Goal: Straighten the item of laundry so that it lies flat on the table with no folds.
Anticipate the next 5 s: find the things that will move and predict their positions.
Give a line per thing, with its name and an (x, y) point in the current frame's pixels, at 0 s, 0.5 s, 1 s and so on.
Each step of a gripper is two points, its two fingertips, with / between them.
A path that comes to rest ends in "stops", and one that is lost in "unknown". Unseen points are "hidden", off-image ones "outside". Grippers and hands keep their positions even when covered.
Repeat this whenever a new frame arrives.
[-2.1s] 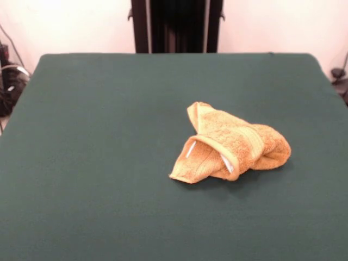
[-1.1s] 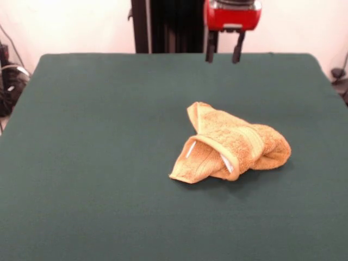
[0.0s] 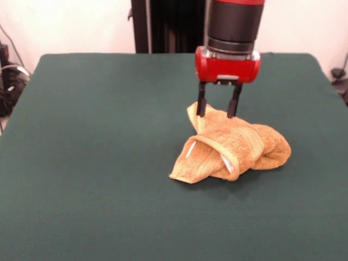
orange towel: (228, 145) (228, 145) (228, 145) (231, 145) (238, 146) stops
gripper: (229, 116)/(207, 115) (210, 131)/(187, 129) (208, 140)/(187, 139) (212, 144)/(191, 143) (229, 138)/(207, 138) (248, 113)/(227, 113) (238, 115)/(218, 114) (214, 118)/(195, 116) (202, 128)/(184, 125) (202, 128)/(184, 125) (203, 126)/(185, 123)

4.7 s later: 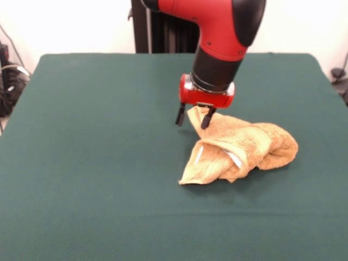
gripper: (202, 127)/(184, 124) (206, 126)/(187, 123) (212, 126)/(193, 124) (218, 120)/(200, 119) (220, 120)/(201, 118) (218, 120)/(218, 120) (211, 111)/(211, 111) (201, 73)/(201, 73) (173, 113)/(173, 113) (182, 136)/(160, 127) (215, 135)/(192, 127)

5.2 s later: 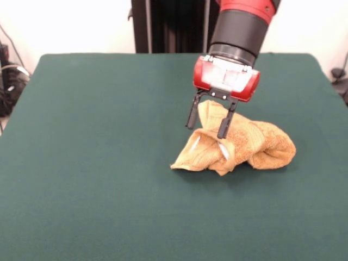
orange towel: (233, 141) (233, 142) (234, 143) (237, 139) (243, 135) (245, 133) (245, 132) (245, 132) (245, 132) (247, 132) (248, 133)
gripper: (217, 135)/(194, 128) (211, 144)/(190, 137) (208, 158)/(189, 150) (216, 153)/(200, 146) (218, 145)/(218, 145) (221, 140)/(221, 140) (225, 115)/(225, 115) (203, 114)/(203, 114) (180, 127)/(164, 116) (198, 132)/(182, 122) (221, 131)/(202, 123)

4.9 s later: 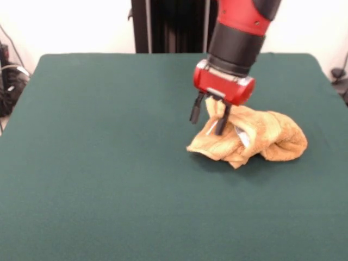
orange towel: (248, 133) (248, 133) (248, 134) (259, 129) (267, 124) (273, 121) (278, 114) (283, 102) (283, 100) stops
gripper: (213, 132)/(196, 123) (233, 129)/(213, 120) (222, 140)/(202, 131) (243, 148)/(225, 141) (269, 124)/(250, 118) (275, 132)/(254, 127) (296, 124)/(276, 121) (306, 82)/(286, 79) (313, 72)/(293, 70) outside outside

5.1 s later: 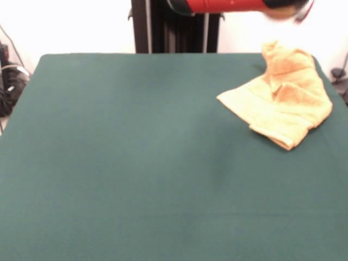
orange towel: (283, 97) (283, 97) (283, 97) (283, 97) (283, 97) (283, 97) (283, 97) (282, 98) (282, 98) (279, 102) (262, 116)
gripper: (292, 9)/(273, 2) (263, 104)/(243, 97) (301, 76)/(277, 69) (292, 75)/(269, 68) (263, 107)/(244, 100) (264, 115)/(247, 107) (275, 89)/(259, 81) (255, 101)/(240, 92) (254, 102)/(240, 93) (253, 103)/(238, 94) (229, 128)/(212, 118)

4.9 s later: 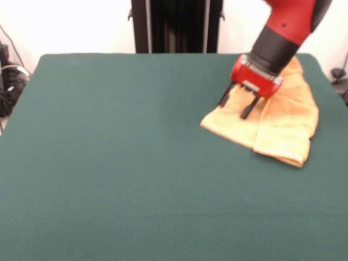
orange towel: (269, 112) (233, 130) (211, 141) (211, 141) (211, 141) (211, 141) (211, 141) (211, 141) (213, 138) stops
gripper: (243, 113)/(227, 103) (189, 148)/(171, 138) (139, 146)/(124, 134) (124, 144)/(109, 132) (134, 138)/(118, 127) (152, 127)/(134, 118) (169, 141)/(152, 133) (196, 146)/(179, 140) (222, 139)/(204, 133) (228, 133)/(210, 127) (228, 140)/(211, 135)

